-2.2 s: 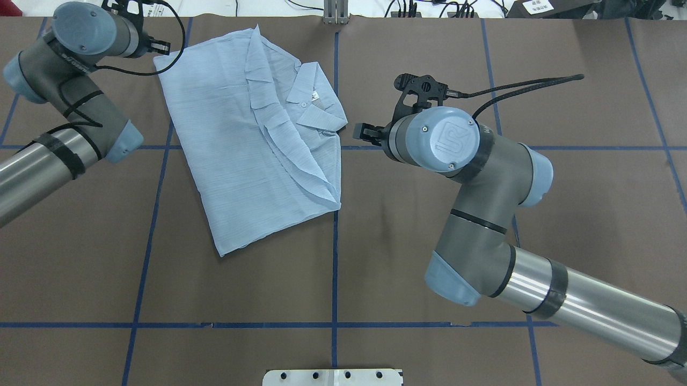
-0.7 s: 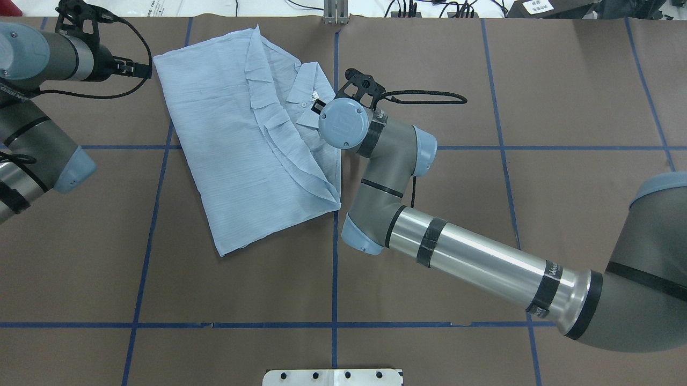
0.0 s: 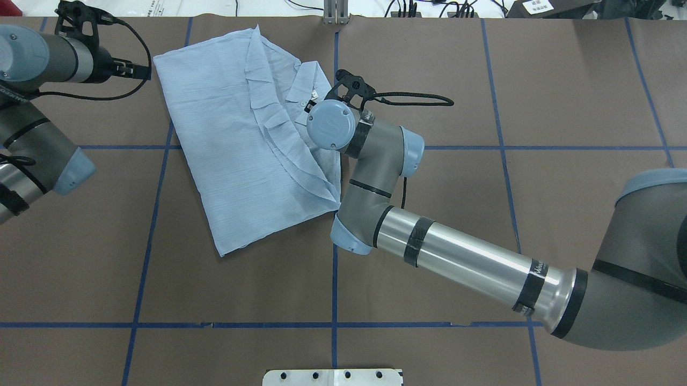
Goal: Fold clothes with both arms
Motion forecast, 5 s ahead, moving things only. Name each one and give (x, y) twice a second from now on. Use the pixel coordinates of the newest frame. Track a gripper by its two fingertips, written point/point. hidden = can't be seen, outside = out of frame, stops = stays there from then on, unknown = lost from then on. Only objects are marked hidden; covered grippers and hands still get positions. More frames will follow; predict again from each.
light blue shirt: (255, 138) (264, 143) (272, 149) (295, 156) (316, 162) stops
robot's left gripper: (110, 63)/(149, 72) (108, 65)/(146, 74) (105, 68)/(143, 77) (105, 72)/(143, 81) (106, 76)/(143, 85) (109, 78)/(147, 88) stops
robot's right gripper: (327, 116)/(342, 125) (332, 119)/(333, 120) (352, 129)/(353, 130) (395, 154)/(396, 155) (399, 159)/(404, 162) (346, 161)/(384, 172) (333, 210)/(373, 207) (347, 237)/(371, 226) (356, 236)/(361, 233) (357, 231)/(357, 231) (375, 221)/(375, 221)

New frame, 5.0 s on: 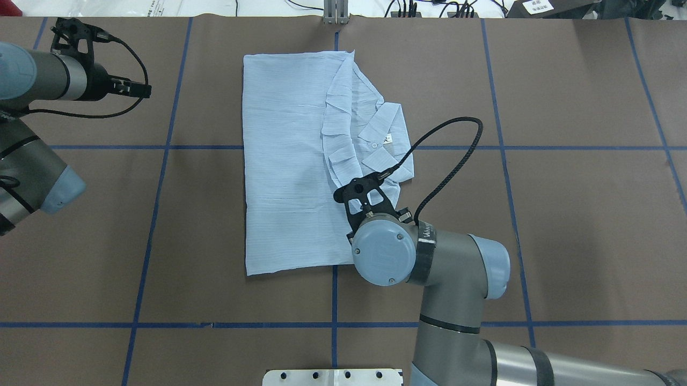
light blue shirt: (316, 162) (320, 163) (321, 163) (321, 163) (321, 163) (325, 162) (333, 160) stops
robot's left gripper: (112, 81)/(149, 90) (112, 81)/(149, 90) (112, 81)/(149, 91) (112, 81)/(150, 91) (112, 81)/(150, 91) (113, 81)/(150, 91) (113, 81)/(150, 91) (116, 82)/(153, 92) (163, 106)/(198, 110) (224, 180)/(262, 175) (252, 240)/(290, 234)
robot's right gripper: (377, 222)/(377, 222) (404, 228)/(404, 228) (393, 225)/(413, 222) (347, 196)/(386, 192) (349, 182)/(386, 176) (371, 168)/(407, 159) (397, 149)/(433, 138) (425, 133)/(463, 122) (420, 126)/(461, 122) (423, 132)/(461, 132) (424, 132)/(462, 133)

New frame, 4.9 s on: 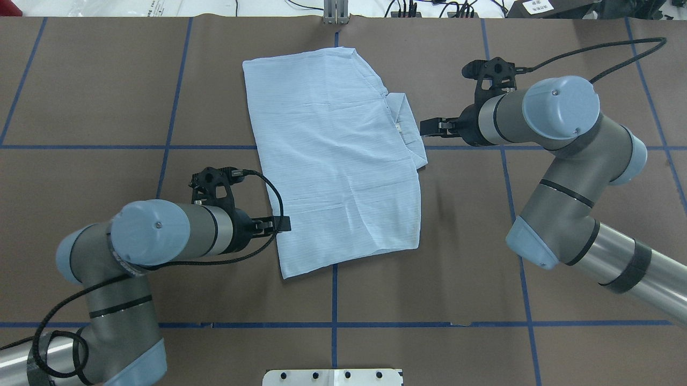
robot's left gripper: (247, 229)/(286, 223) (261, 266)/(299, 259) (276, 268)/(301, 263) (279, 267)/(301, 263) (279, 267)/(300, 263) (279, 267)/(301, 263) (289, 266)/(295, 265) stops
robot's right gripper: (424, 132)/(462, 133) (426, 133)/(464, 134) (426, 133)/(464, 134) (427, 134)/(465, 135) (427, 135)/(465, 136) (428, 135)/(465, 136) (428, 136)/(465, 137) (418, 142)/(455, 150) (388, 189)/(419, 210) (370, 234)/(399, 257) (367, 239)/(394, 261)

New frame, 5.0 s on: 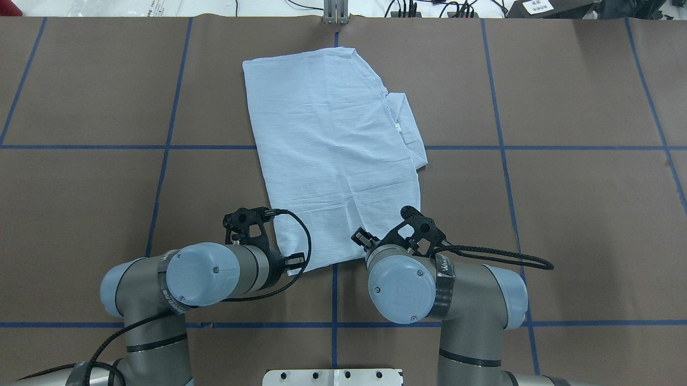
light blue shirt: (334, 160) (334, 160) (334, 160) (334, 160) (334, 160) (334, 176) (335, 199) (330, 199) (329, 185) (327, 177) (326, 171)
robot's left gripper: (291, 263)/(291, 263) (290, 263)/(291, 263) (291, 262)/(291, 262) (292, 261)/(292, 261) (293, 261)/(293, 261) (297, 262)/(297, 262) (287, 277)/(287, 277) (275, 281)/(275, 281) (270, 212)/(270, 212) (265, 145)/(266, 145) (264, 114)/(265, 114)
robot's right gripper: (367, 238)/(394, 261) (369, 236)/(394, 258) (372, 234)/(394, 254) (370, 231)/(390, 248) (377, 236)/(378, 237) (375, 233)/(375, 233) (377, 272)/(377, 272) (371, 251)/(371, 251) (361, 187)/(361, 187) (343, 144)/(343, 144) (332, 116)/(332, 117)

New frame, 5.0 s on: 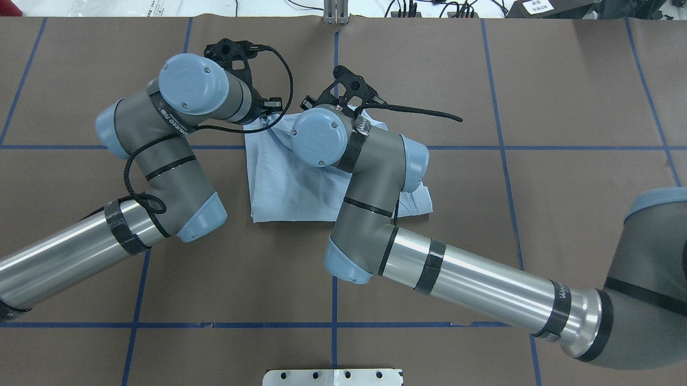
light blue shirt: (326, 170) (324, 167) (323, 165) (323, 164) (323, 164) (323, 164) (323, 164) (323, 163) (322, 161) (313, 149) (311, 148)
robot's left gripper: (264, 113)/(264, 113) (255, 112)/(256, 112) (245, 110)/(259, 111) (236, 113)/(273, 117) (243, 119)/(279, 123) (255, 122)/(279, 124) (264, 124)/(282, 125) (277, 123)/(278, 123) (271, 117)/(271, 117) (262, 103)/(262, 103) (244, 102)/(268, 104)
robot's right gripper: (332, 116)/(332, 116) (330, 108)/(330, 109) (325, 93)/(338, 101) (328, 82)/(363, 99) (341, 88)/(376, 103) stops

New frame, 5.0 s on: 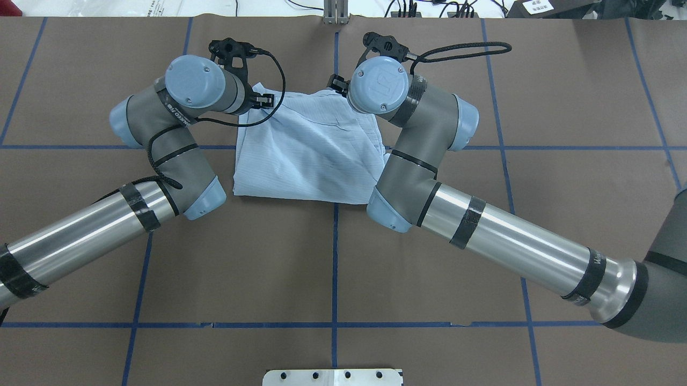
robot's left gripper: (243, 102)/(267, 105) (235, 105)/(269, 108) (253, 109)/(257, 109) (240, 114)/(240, 114) (229, 115)/(232, 116) (220, 111)/(243, 115) (159, 102)/(196, 116) (34, 109)/(74, 134) outside outside outside
robot's right gripper: (342, 90)/(377, 105) (342, 90)/(377, 105) (342, 90)/(378, 105) (342, 90)/(378, 105) (344, 91)/(379, 106) (346, 92)/(381, 107) (363, 89)/(400, 101) (465, 100)/(508, 102) (617, 133)/(662, 125) outside outside

